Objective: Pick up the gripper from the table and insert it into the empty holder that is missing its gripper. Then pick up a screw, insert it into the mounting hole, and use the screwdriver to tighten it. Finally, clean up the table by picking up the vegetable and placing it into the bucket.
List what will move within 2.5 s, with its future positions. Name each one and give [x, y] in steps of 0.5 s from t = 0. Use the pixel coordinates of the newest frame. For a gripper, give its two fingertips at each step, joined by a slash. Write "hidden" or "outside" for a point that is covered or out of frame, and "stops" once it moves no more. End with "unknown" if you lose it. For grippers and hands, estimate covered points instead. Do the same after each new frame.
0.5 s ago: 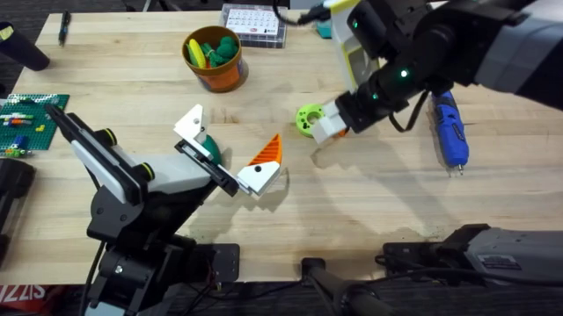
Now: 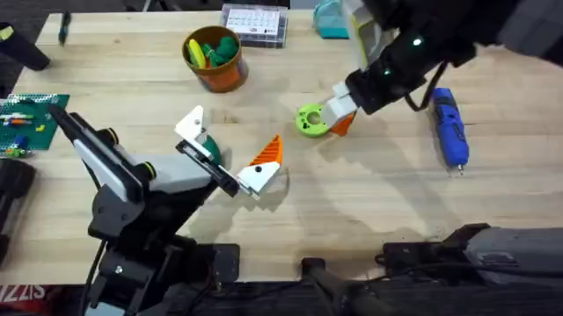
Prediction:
right gripper: [330, 123]/[325, 112] [333, 120]/[328, 110] [345, 137]/[336, 128] [343, 137]/[333, 128] [347, 128]/[338, 120] [343, 133]/[336, 124]

